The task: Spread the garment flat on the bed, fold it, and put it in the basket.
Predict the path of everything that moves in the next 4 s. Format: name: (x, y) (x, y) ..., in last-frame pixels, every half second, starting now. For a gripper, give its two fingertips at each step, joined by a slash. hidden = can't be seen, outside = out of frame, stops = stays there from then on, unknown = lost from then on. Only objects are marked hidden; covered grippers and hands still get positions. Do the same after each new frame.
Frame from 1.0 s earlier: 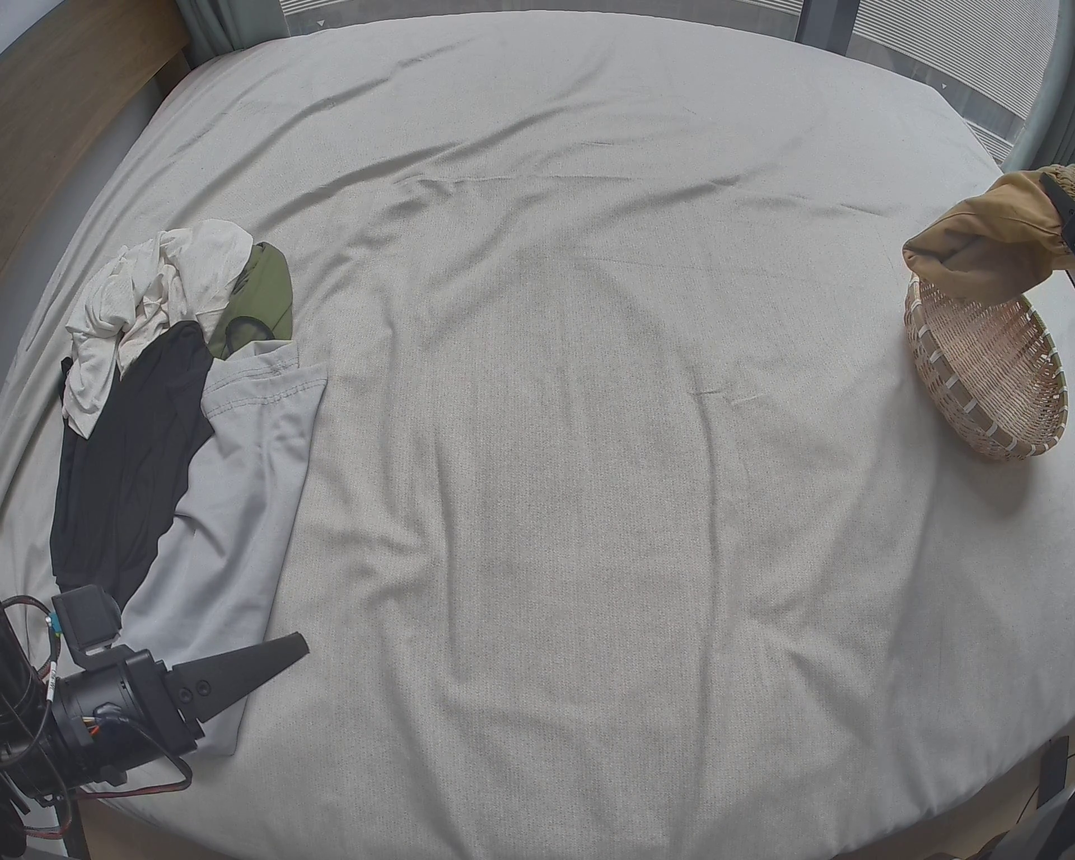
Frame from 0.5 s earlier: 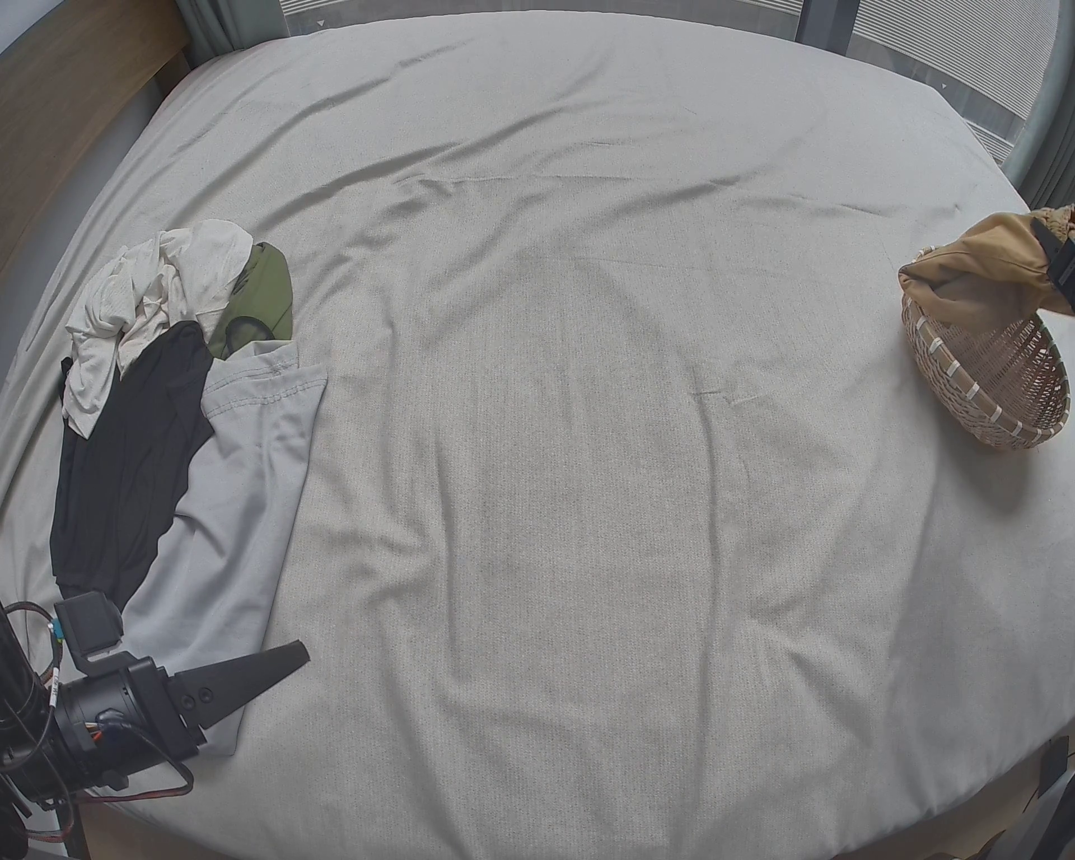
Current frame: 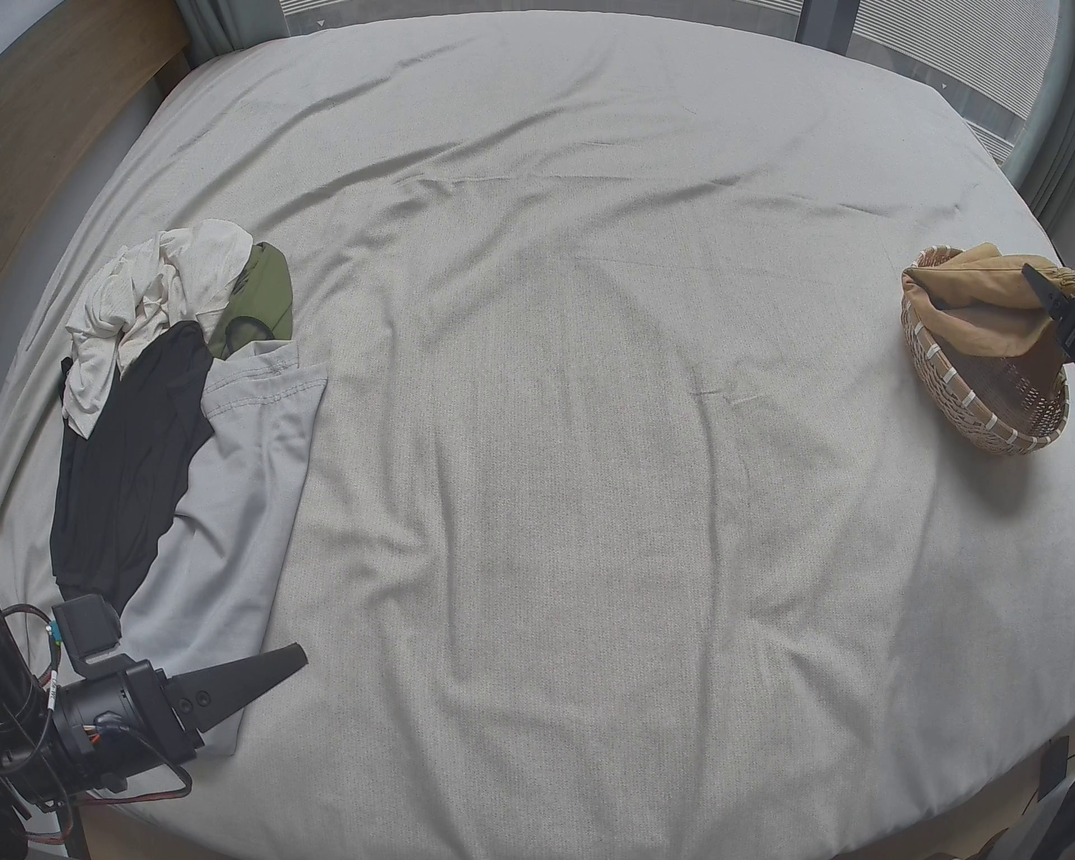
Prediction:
tan garment: (988, 299) (1001, 361) (988, 372) stops
robot's left gripper: (263, 661)/(298, 655) (245, 657)/(270, 658) (178, 677)/(163, 720) (118, 727)/(99, 806) (87, 726)/(152, 787) (51, 720)/(126, 762) stops
robot's right gripper: (1031, 262)/(1065, 303) (1016, 273)/(1046, 303) (1056, 517)/(1070, 484) (1036, 702)/(1071, 639) (1030, 698)/outside (1041, 690)/outside (1039, 692)/outside (1014, 717)/(1071, 677) (1017, 713)/(1072, 677)

